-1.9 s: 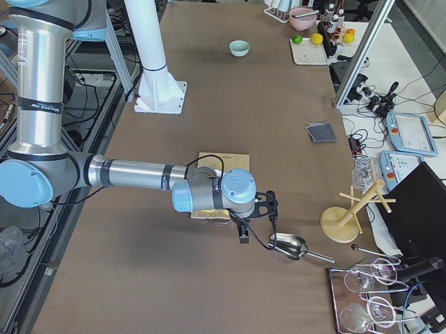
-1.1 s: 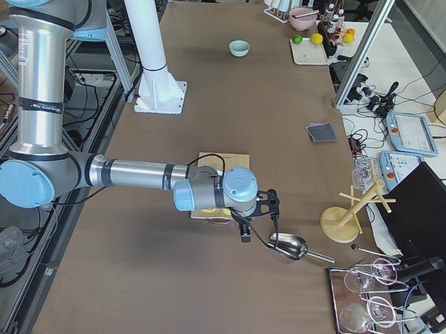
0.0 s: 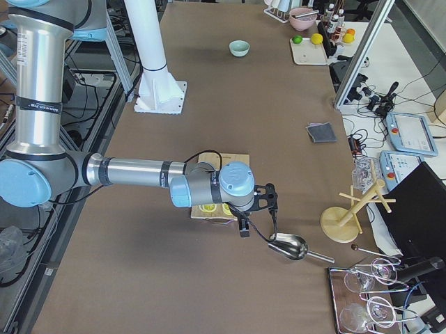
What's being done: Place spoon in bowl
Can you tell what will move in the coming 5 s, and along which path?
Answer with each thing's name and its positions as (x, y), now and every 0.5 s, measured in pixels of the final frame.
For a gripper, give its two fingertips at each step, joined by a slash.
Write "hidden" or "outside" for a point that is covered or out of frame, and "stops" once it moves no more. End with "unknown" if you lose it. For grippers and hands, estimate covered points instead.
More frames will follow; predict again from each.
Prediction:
pale green bowl: (239, 48) (239, 48) (239, 48) (239, 48) (239, 48) (239, 48) (239, 50) (238, 51) (238, 60) (238, 74) (236, 82)
right gripper: (245, 237)/(245, 233) (246, 235)/(246, 231) (247, 232)/(247, 228) (248, 228)/(248, 225) (250, 218)/(250, 214) (252, 209)/(252, 205) (251, 208)/(251, 204) (251, 207)/(251, 203) (249, 198)/(249, 193) (245, 182)/(245, 178) (240, 181)/(241, 176)
left gripper: outside outside outside outside outside (242, 38)/(242, 35) (241, 43)/(242, 40) (241, 47)/(241, 44) (240, 57)/(240, 54) (239, 70)/(239, 68) (237, 78)/(237, 75)

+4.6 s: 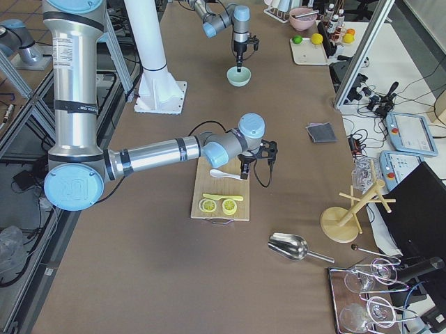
pale green bowl: (238, 77) (236, 83) (233, 89) (231, 94) stops
white spoon: (224, 175) (224, 175) (224, 175) (225, 173) (228, 164) (230, 154) (233, 135) (235, 115) (238, 94) hidden hidden
right gripper: (244, 180)/(245, 175) (240, 181)/(240, 176) (235, 183)/(236, 176) (232, 183)/(233, 175) (234, 171)/(236, 165) (237, 160)/(238, 156) (238, 140)/(239, 136) (239, 118)/(240, 115) (240, 97)/(241, 94) (245, 111)/(243, 108) (258, 158)/(257, 154)
left gripper: (239, 72)/(239, 70) (236, 78)/(237, 76) (234, 85)/(234, 82) (232, 89)/(232, 86) (232, 85)/(233, 81) (233, 80)/(234, 77) (238, 69)/(238, 65) (243, 56)/(243, 53) (248, 44)/(247, 41) (249, 43)/(248, 40) (254, 31)/(253, 28)

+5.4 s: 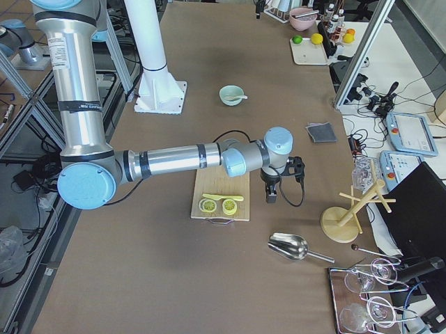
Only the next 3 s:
right gripper: (271, 203)/(270, 198) (270, 225)/(270, 220) (270, 248)/(269, 242) (269, 243)/(269, 238) (269, 239)/(269, 233) (264, 238)/(264, 233) (260, 238)/(260, 232)

